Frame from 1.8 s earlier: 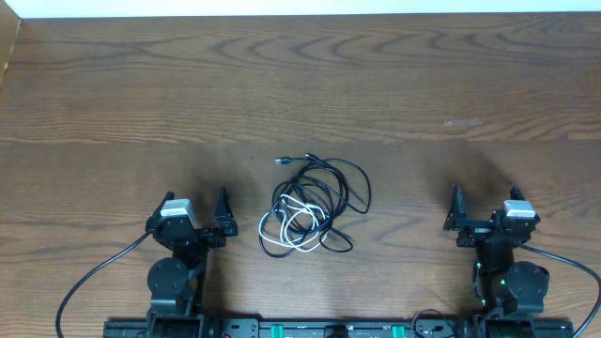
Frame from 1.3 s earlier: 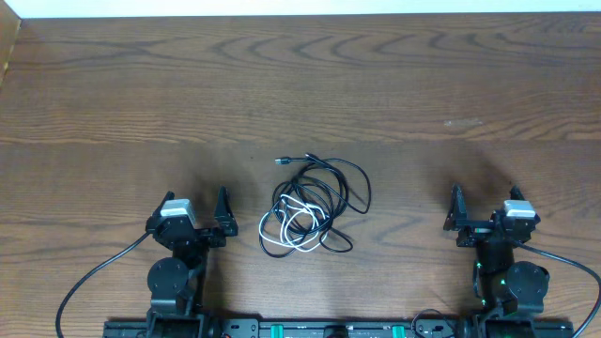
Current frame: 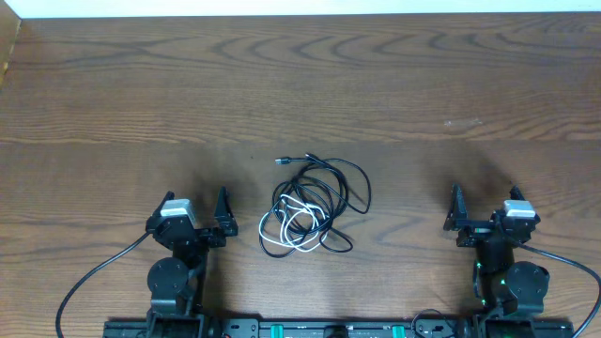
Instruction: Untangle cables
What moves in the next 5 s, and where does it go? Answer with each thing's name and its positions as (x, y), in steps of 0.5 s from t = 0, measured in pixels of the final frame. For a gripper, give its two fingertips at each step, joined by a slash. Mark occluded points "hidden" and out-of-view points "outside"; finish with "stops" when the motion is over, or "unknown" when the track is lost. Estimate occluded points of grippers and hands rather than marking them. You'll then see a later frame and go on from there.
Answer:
robot's left gripper: (172, 192)/(222, 190) (172, 192)/(222, 190) (172, 192)/(222, 190) (180, 197)/(230, 198) (175, 187)/(227, 189) (173, 185)/(226, 187) (176, 177)/(230, 182) (184, 176)/(235, 182) (186, 175)/(236, 181) (194, 176)/(243, 182) (211, 176)/(258, 188)

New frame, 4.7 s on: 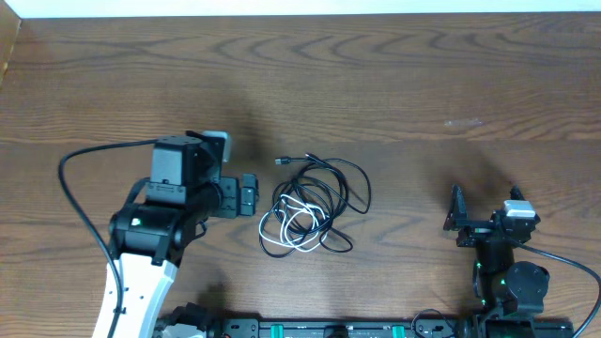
robot's left gripper: (207, 176)/(255, 187) (210, 176)/(257, 188) (217, 180)/(263, 191) (219, 183)/(264, 194) (221, 186)/(265, 196) (221, 186)/(265, 196) (225, 186)/(268, 197) (235, 188)/(277, 201) (248, 187)/(287, 201) (261, 184)/(298, 200) (280, 192)/(281, 192)

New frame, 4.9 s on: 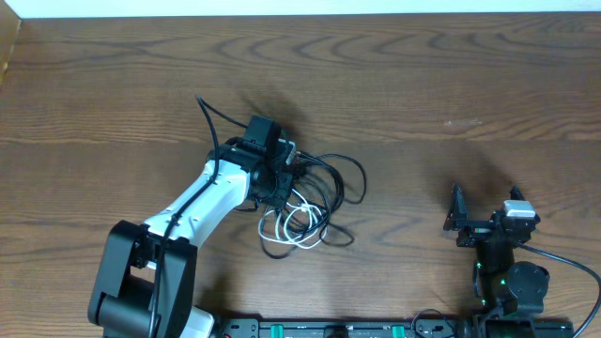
black cable: (315, 197) (315, 194) (290, 157) (310, 167) (329, 175) (339, 174) (344, 171) (348, 173) (353, 180) (356, 186) (356, 187)
white cable: (294, 221) (294, 216) (281, 185) (293, 197) (304, 206) (309, 202) (309, 191) (312, 182) (315, 184) (318, 192) (315, 195)
robot's left gripper: (279, 192)/(282, 193) (280, 189)/(281, 189) (269, 155)/(271, 156) (269, 159)/(270, 160) (299, 177)/(300, 179) (308, 169)/(309, 171) (309, 169)/(309, 171) (310, 165)/(311, 167) (319, 168)/(319, 170) (323, 172)/(323, 174) (323, 175)/(323, 178)
robot's right gripper: (456, 188)/(509, 189) (456, 188)/(509, 189) (456, 188)/(509, 189) (456, 187)/(509, 189) (446, 186)/(494, 183) (439, 181)/(480, 170) (402, 160)/(425, 131) (393, 165)/(406, 140) (389, 164)/(400, 143) (377, 168)/(387, 140) (381, 152)/(381, 152)

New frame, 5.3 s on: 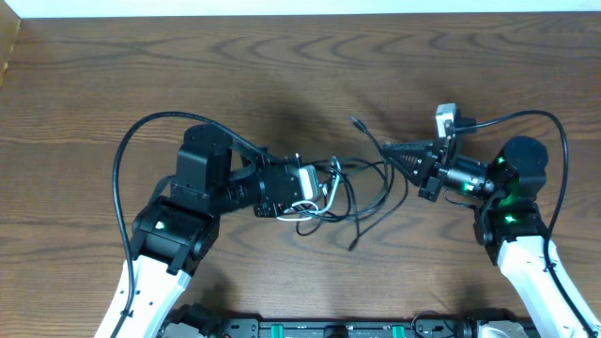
black cable: (355, 186) (316, 156) (297, 162) (307, 191) (307, 191) (307, 191) (307, 188) (307, 183) stops
white cable: (312, 194) (283, 171) (289, 174) (290, 201) (290, 201) (290, 199) (290, 194) (290, 188) stops
robot's left gripper: (311, 165)/(312, 167) (276, 125)/(277, 126) (303, 131)/(304, 133) (308, 138)/(311, 144) (295, 144)/(317, 187) (298, 167)/(317, 200) (306, 182)/(307, 183) (304, 132)/(305, 134) (276, 125)/(290, 143) (241, 118)/(275, 146) (210, 122)/(251, 141)
robot's right gripper: (384, 150)/(384, 150) (405, 148)/(412, 145) (399, 153)/(415, 143) (399, 151)/(416, 142) (399, 151)/(416, 142) (399, 151)/(417, 143) (400, 150)/(418, 143) (400, 150)/(418, 142) (400, 150)/(418, 143) (400, 150)/(417, 146) (387, 151)/(405, 149)

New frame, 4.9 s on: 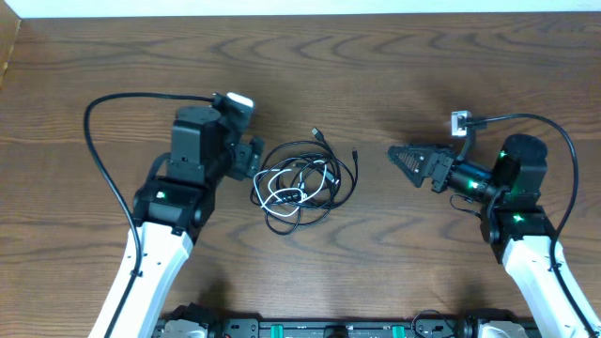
black cable: (307, 182) (307, 182) (307, 182) (307, 182) (307, 182) (307, 182) (306, 181) (304, 176) (303, 165) (303, 162) (301, 170)
white cable: (290, 189) (290, 189) (290, 189) (290, 189) (290, 189) (290, 189) (289, 189) (286, 186) (283, 178) (284, 177) (283, 185)
robot's left gripper: (213, 120)/(254, 140) (215, 128)/(255, 146) (220, 136)/(258, 153) (223, 140)/(259, 157) (225, 141)/(261, 158) stops
robot's right gripper: (390, 151)/(407, 149) (376, 156)/(398, 159) (366, 162)/(391, 164) (351, 173)/(378, 177) (332, 182)/(359, 188) (316, 186)/(345, 196) (305, 188)/(333, 200) (314, 194)/(320, 197) (311, 179)/(311, 179) (319, 155)/(319, 155) (313, 180)/(329, 187)

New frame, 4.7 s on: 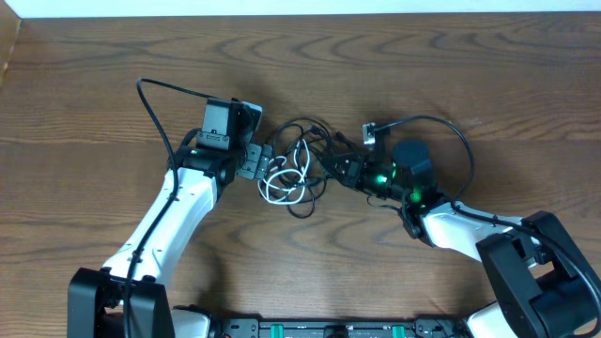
black cable: (304, 162) (300, 175) (313, 163) (327, 151) (342, 151) (358, 164) (362, 162) (362, 163) (361, 164) (362, 164) (348, 158)
white cable: (285, 178) (282, 189) (297, 174) (311, 160) (328, 149) (345, 143) (353, 139) (353, 139) (352, 140) (353, 136) (342, 147)
robot's left gripper: (225, 139)/(261, 156) (229, 140)/(265, 156) (229, 140)/(265, 156) (235, 142)/(270, 159) (294, 148)/(314, 176) (322, 136)/(330, 174) (323, 130)/(331, 170) (352, 129)/(354, 175) (351, 108)/(363, 156) (350, 111)/(351, 113) (321, 42)/(322, 44)
robot's right gripper: (323, 161)/(323, 161) (298, 188)/(323, 193) (314, 193)/(314, 193) (320, 156)/(320, 156) (355, 111)/(355, 111) (365, 105)/(365, 105) (382, 91)/(382, 91) (378, 87)/(378, 87) (368, 91)/(368, 91) (369, 89)/(369, 89) (360, 94)/(355, 100)

